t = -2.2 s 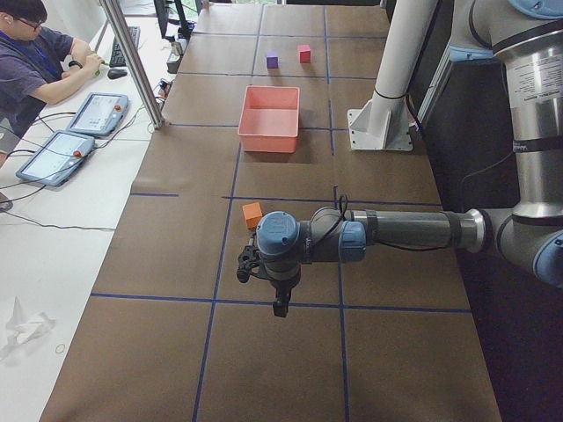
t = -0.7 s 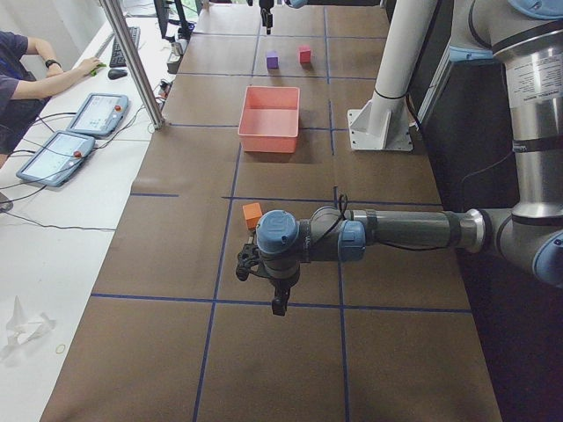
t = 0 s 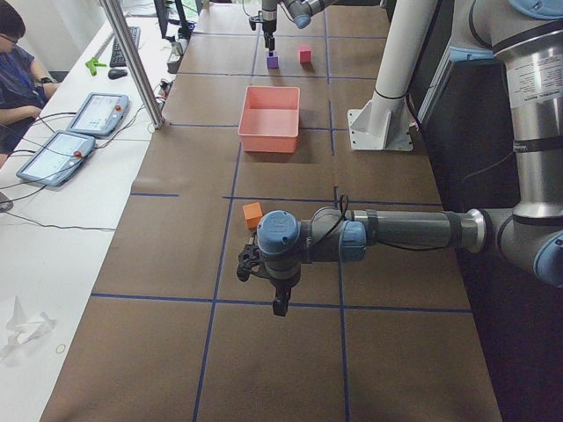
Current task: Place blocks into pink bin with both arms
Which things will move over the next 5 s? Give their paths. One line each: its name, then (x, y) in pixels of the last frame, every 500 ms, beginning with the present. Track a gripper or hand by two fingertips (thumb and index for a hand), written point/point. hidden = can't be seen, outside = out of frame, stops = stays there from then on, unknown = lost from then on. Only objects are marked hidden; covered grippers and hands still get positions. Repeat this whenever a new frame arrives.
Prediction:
purple block: (272, 60) (272, 60) (268, 60) (262, 64) (260, 74) (268, 94) (276, 114) stops
human hand on the left: (39, 109)/(41, 114) (43, 100)/(47, 104) (50, 93)/(54, 97) (55, 88)/(59, 93) (55, 87)/(58, 92) outside outside outside (38, 106)/(42, 112) (37, 108)/(41, 113) (49, 99)/(54, 105)
human hand on the right: (51, 91)/(56, 96) outside outside (55, 79)/(60, 85) (58, 80)/(62, 85) outside outside outside (37, 96)/(43, 104) (43, 90)/(50, 96) (59, 78)/(67, 81)
robot's left gripper: (284, 309)/(291, 278) (284, 309)/(291, 278) (284, 309)/(291, 278) (282, 307)/(290, 276) (266, 294)/(276, 264) (247, 278)/(262, 250) (245, 253)/(256, 227) (252, 230)/(254, 206) (255, 217)/(252, 196) (255, 219)/(251, 199) (256, 226)/(253, 207)
robot's right gripper: (272, 57)/(268, 49) (275, 63)/(272, 55) (274, 66)/(271, 60) (262, 69)/(261, 63) (262, 80)/(264, 74) (273, 97)/(276, 91) (273, 98)/(278, 88) (260, 78)/(262, 68) (251, 51)/(248, 42) (251, 35)/(246, 26) (253, 33)/(247, 25)

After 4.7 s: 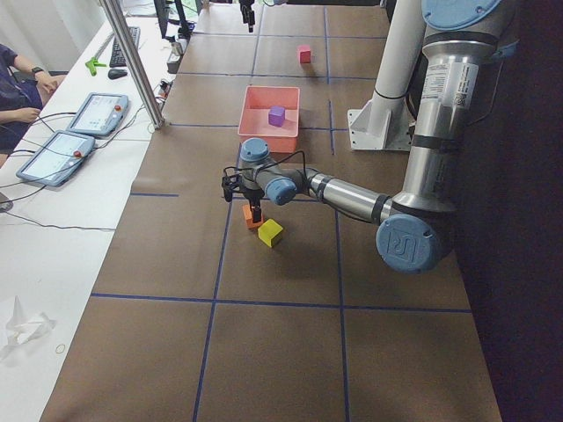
orange block: (252, 215) (250, 202) (248, 188) (245, 167) (246, 137) (257, 135) (268, 134) (273, 134) stops
human hand on the left: (36, 109)/(40, 114) (61, 90)/(66, 95) (86, 71)/(92, 77) (106, 57)/(114, 63) (112, 56)/(120, 61) (109, 57)/(117, 62) (106, 59)/(114, 64) (105, 60)/(113, 64) (106, 60)/(114, 64) (106, 60)/(114, 64) (97, 58)/(103, 63)
human hand on the right: (47, 86)/(55, 91) (70, 70)/(78, 72) (93, 54)/(101, 52) (110, 42)/(119, 39) (106, 40)/(113, 37) (83, 34)/(84, 30) (59, 28)/(55, 22) (52, 34)/(46, 30) (57, 49)/(53, 50) (63, 65)/(61, 70) (68, 68)/(66, 74)
robot's left gripper: (256, 223)/(252, 203) (256, 227)/(253, 208) (255, 216)/(254, 203) (246, 173)/(246, 160) (254, 126)/(254, 114) (271, 114)/(271, 98) (274, 113)/(275, 97) (276, 114)/(276, 97) (276, 114)/(277, 97) (277, 115)/(277, 98) (279, 121)/(281, 105)
robot's right gripper: (252, 33)/(246, 25) (254, 34)/(248, 25) (256, 34)/(251, 25) (269, 31)/(263, 23) (278, 28)/(273, 19) (281, 28)/(276, 20) (289, 40)/(285, 32) (301, 49)/(297, 41) (305, 55)/(302, 46) (308, 58)/(304, 50) (305, 61)/(303, 56)

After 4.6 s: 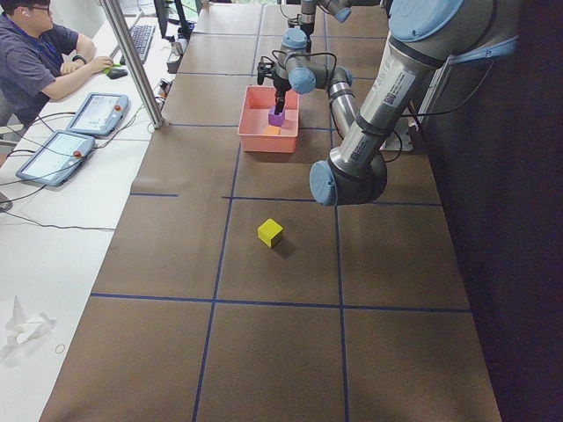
red block: (304, 54) hidden hidden hidden (281, 86) (285, 96) (288, 107) stops
yellow block: (270, 232) (270, 232) (270, 232) (270, 232) (270, 232) (270, 232) (270, 232) (270, 232) (270, 232) (270, 230) (268, 218)
human hand on the left: (106, 60)/(114, 64) (95, 58)/(101, 63) (83, 55)/(88, 61) (80, 55)/(84, 61) stops
human hand on the right: (63, 67)/(62, 73) (69, 68)/(67, 74) (75, 70)/(73, 76) stops
robot's left gripper: (277, 115)/(277, 99) (280, 123)/(283, 107) (271, 138)/(280, 124) (255, 164)/(269, 150) (254, 187)/(270, 171) (254, 205)/(271, 189) (249, 228)/(267, 212) (251, 235)/(268, 218) (260, 234)/(275, 216) (266, 240)/(281, 222) (270, 234)/(279, 222)
robot's right gripper: (308, 58)/(305, 51) (305, 61)/(302, 56) (296, 64)/(294, 58) (284, 71)/(285, 64) (282, 88)/(285, 80) (282, 93)/(287, 82) (285, 90)/(289, 79) stops

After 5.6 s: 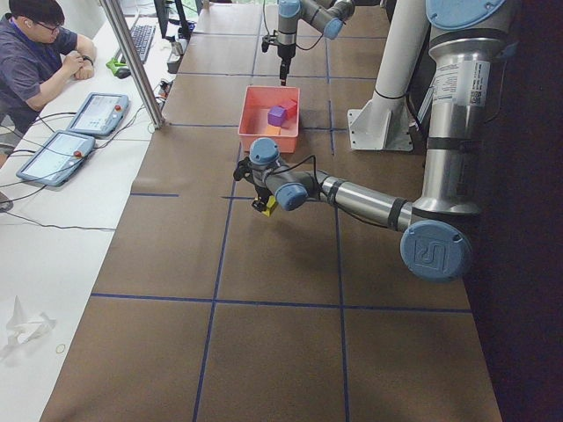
yellow block: (267, 203) (253, 138) (265, 115) (269, 110) (267, 115) (263, 114) (260, 114) stops
robot's left gripper: (260, 193)/(266, 182) (253, 147)/(256, 136) (269, 121)/(270, 111) (273, 112)/(275, 99) (268, 125)/(272, 109) (250, 151)/(260, 135) (229, 202)/(244, 183) (244, 273)/(257, 246) (275, 304)/(283, 273) (279, 310)/(286, 278) (282, 311)/(289, 280)
robot's right gripper: (281, 83)/(284, 72) (272, 67)/(272, 57) (267, 49)/(265, 39) (269, 39)/(265, 30) (272, 33)/(267, 25) (280, 17)/(274, 9) (294, 1)/outside outside stops

